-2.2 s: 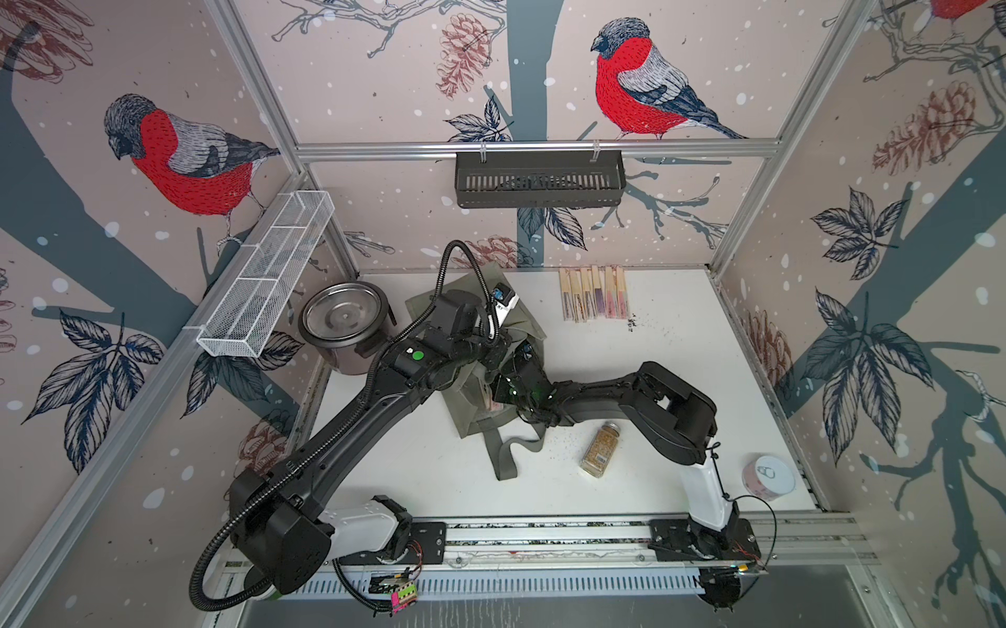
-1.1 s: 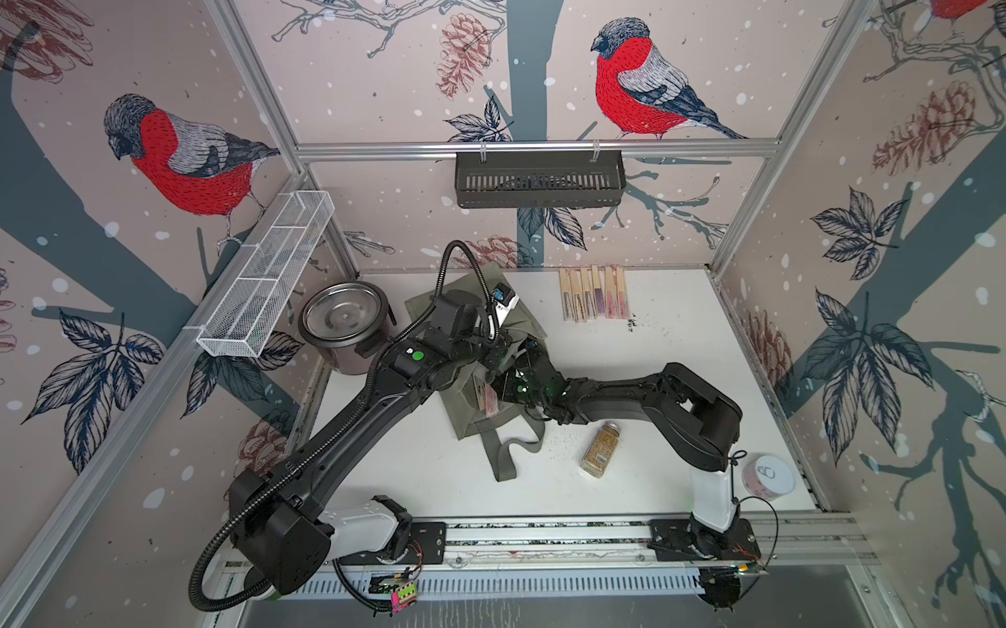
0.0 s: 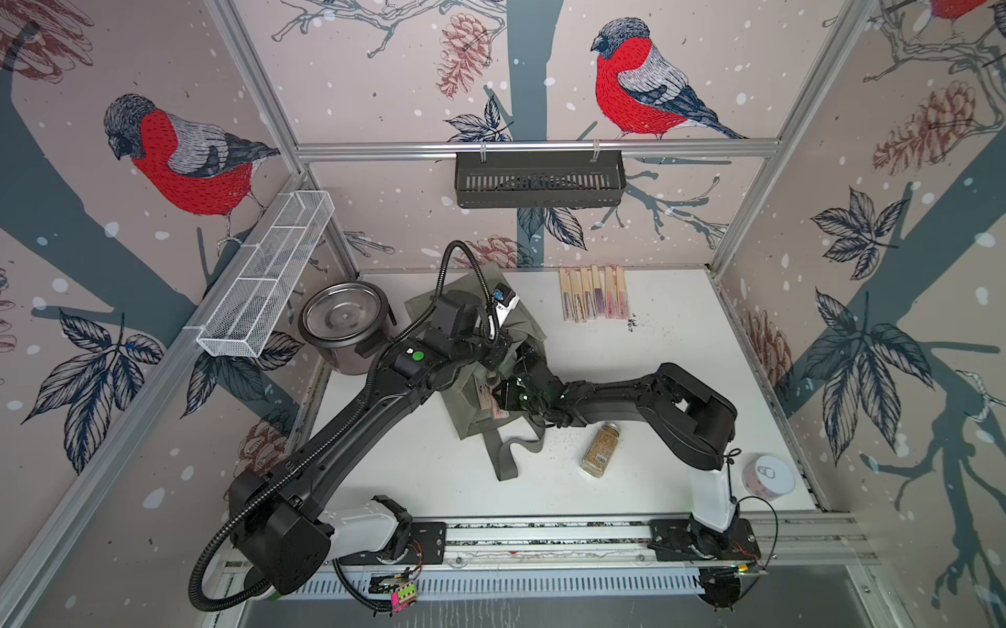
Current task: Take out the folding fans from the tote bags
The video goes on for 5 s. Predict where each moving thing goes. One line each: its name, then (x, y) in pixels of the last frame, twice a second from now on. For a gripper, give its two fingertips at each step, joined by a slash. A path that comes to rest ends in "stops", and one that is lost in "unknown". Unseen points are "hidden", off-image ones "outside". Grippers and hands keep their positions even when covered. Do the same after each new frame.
pink folding fan: (486, 394) (483, 394) (480, 396) (480, 400) (482, 402) (478, 403) (473, 407) (473, 411) (473, 414) (473, 417) (483, 419)
robot's right gripper: (493, 393)/(507, 394) (484, 400)/(494, 402) (478, 407)/(483, 408) (491, 401)/(495, 401) (492, 407)/(505, 404) (485, 407)/(497, 403) (472, 418)/(482, 415) (465, 425)/(471, 423) (462, 432)/(469, 430) (455, 438)/(460, 437) (465, 430)/(468, 430)

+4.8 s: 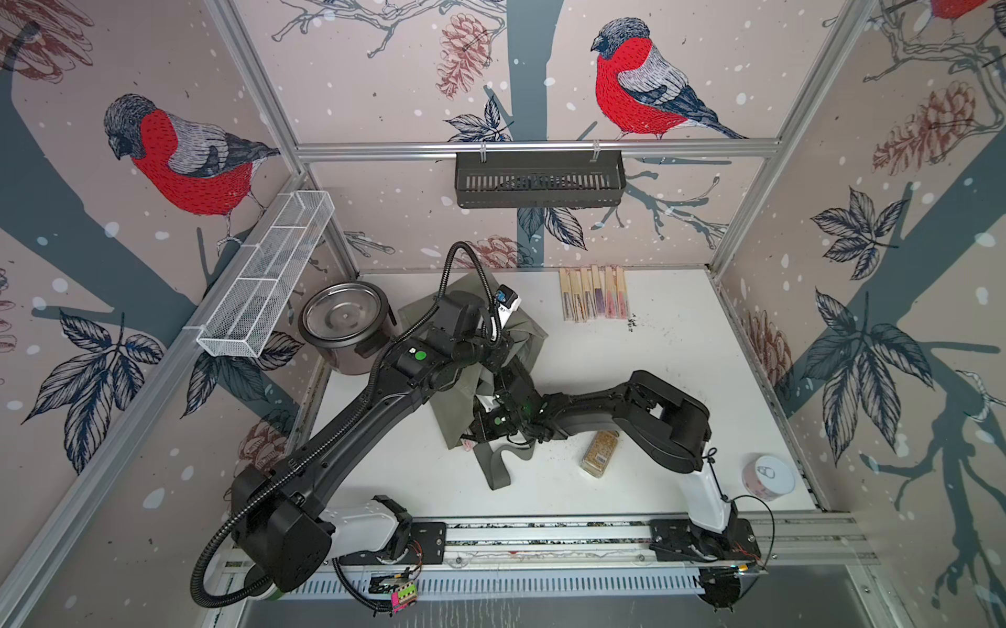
pink folding fan: (475, 418) (499, 422) (523, 427) (547, 430) (571, 420) (599, 387) (626, 336) (642, 295) (653, 279) (652, 272) (636, 289)
robot's right gripper: (458, 435)/(461, 434) (487, 426)/(490, 426) (528, 440)/(531, 439) (558, 457)/(561, 455) (580, 457)/(582, 455) (606, 422)/(609, 422) (624, 362)/(627, 363) (644, 317)/(647, 318) (652, 297)/(655, 299) (646, 289)/(648, 290) (633, 305)/(635, 306)

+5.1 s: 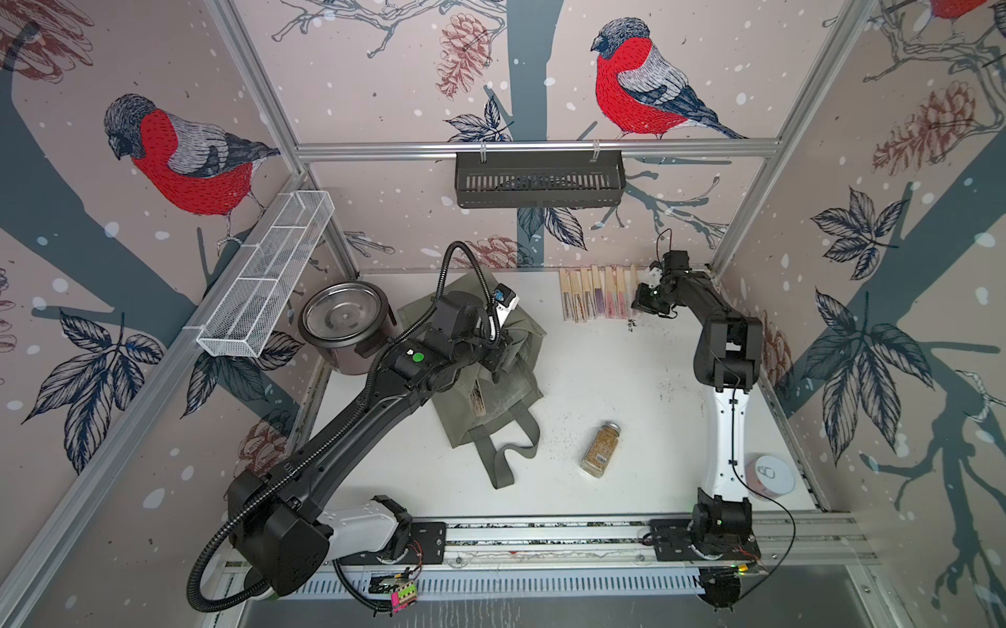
robot's right gripper: (632, 306)/(634, 307) (629, 307)/(632, 308) (635, 294)/(646, 298) (621, 305)/(633, 310) (566, 379)/(578, 378) (527, 414)/(536, 413) (506, 416)/(513, 416) (489, 414)/(496, 414) (480, 406)/(490, 406) (472, 405)/(481, 406) (462, 402)/(470, 405)

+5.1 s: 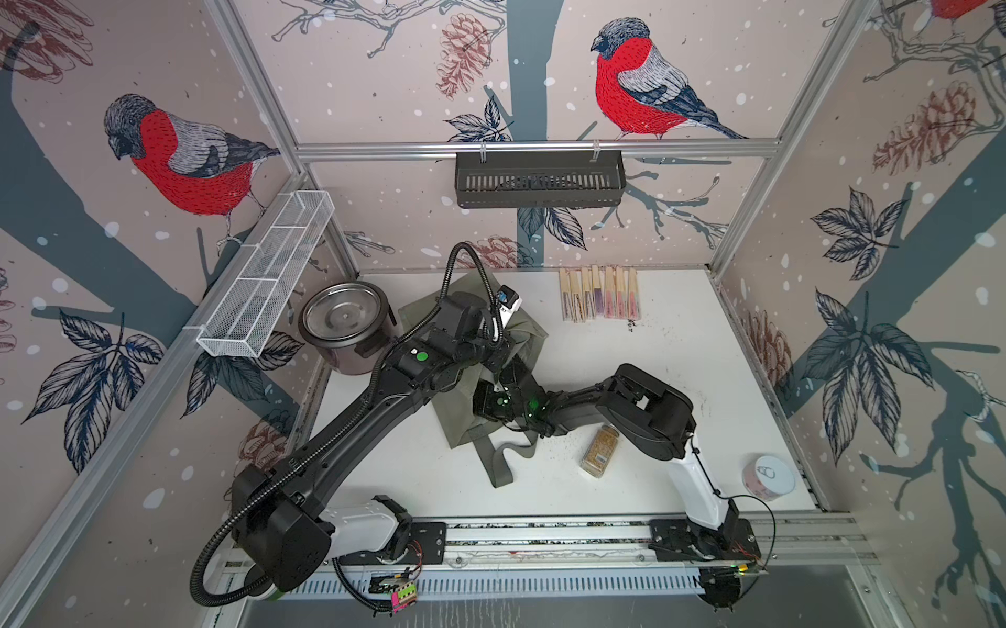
beige bamboo folding fan: hidden hidden hidden hidden (479, 391) (490, 405) (504, 421) (524, 431) (552, 423) (596, 371) (639, 318)
robot's right gripper: (459, 402)/(467, 406) (450, 399)/(457, 403) (445, 388)/(450, 394) (447, 387)/(448, 389) (465, 397)/(466, 398) (482, 419)/(483, 420) (500, 445)/(502, 445) (531, 459)/(534, 458) (560, 459)/(562, 458) (603, 396)/(605, 396) (630, 345)/(633, 346)

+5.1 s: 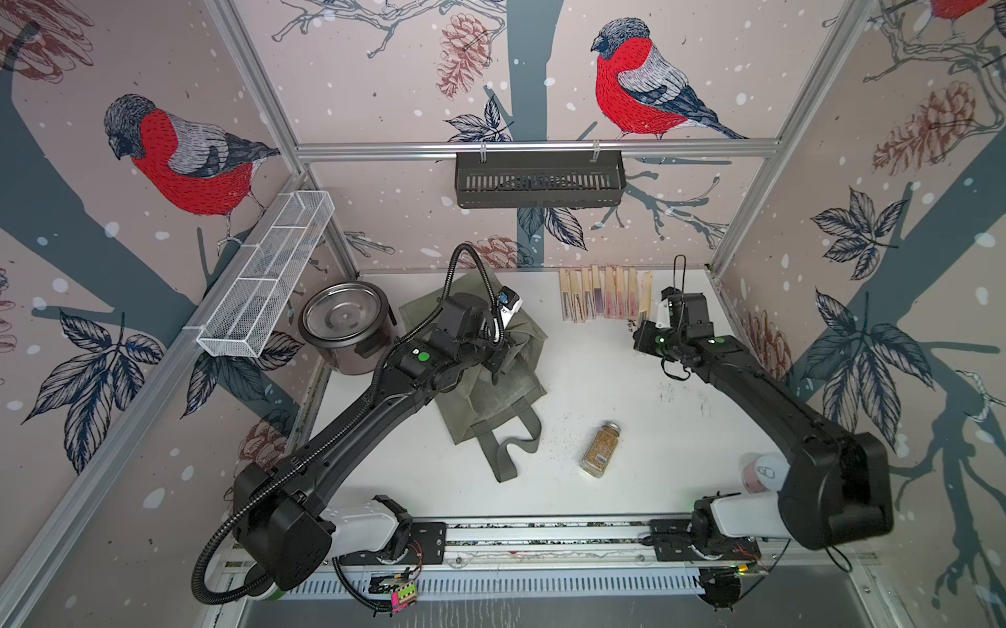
beige bamboo folding fan: (648, 308) (661, 272) (652, 281) (646, 294) stops
robot's right gripper: (635, 335)/(638, 336) (651, 293)/(653, 294) (650, 302)/(652, 303) (641, 308)/(643, 309) (638, 306)/(646, 309) (645, 296)/(655, 301) (611, 321)/(621, 325) (556, 382)/(565, 381) (509, 429)/(516, 428) (470, 402)/(480, 404) (450, 365)/(460, 373)

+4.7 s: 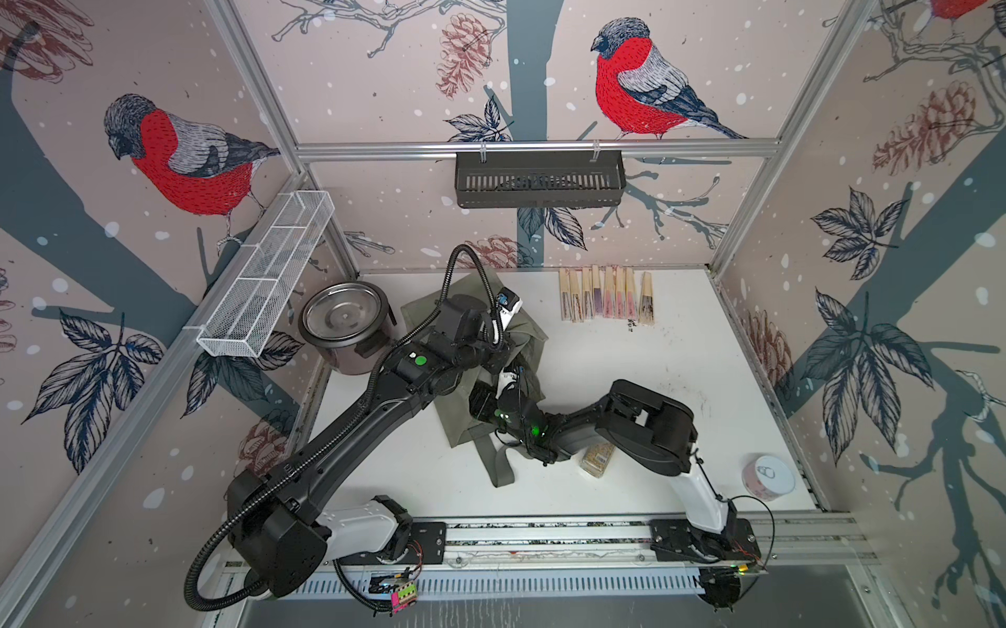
olive green tote bag: (476, 366) (478, 364) (480, 358) (485, 355) (489, 355) (486, 355) (487, 355) (486, 348) (489, 347) (491, 359) (486, 361)
robot's right gripper: (462, 389)/(472, 393) (451, 352)/(459, 363) (449, 328)/(453, 343) (450, 305)/(453, 314) (457, 331)/(460, 337) (475, 366)/(479, 373) (473, 345)/(478, 357) (456, 312)/(460, 326) (464, 312)/(465, 316) (473, 347)/(475, 352) (475, 375)/(478, 381)

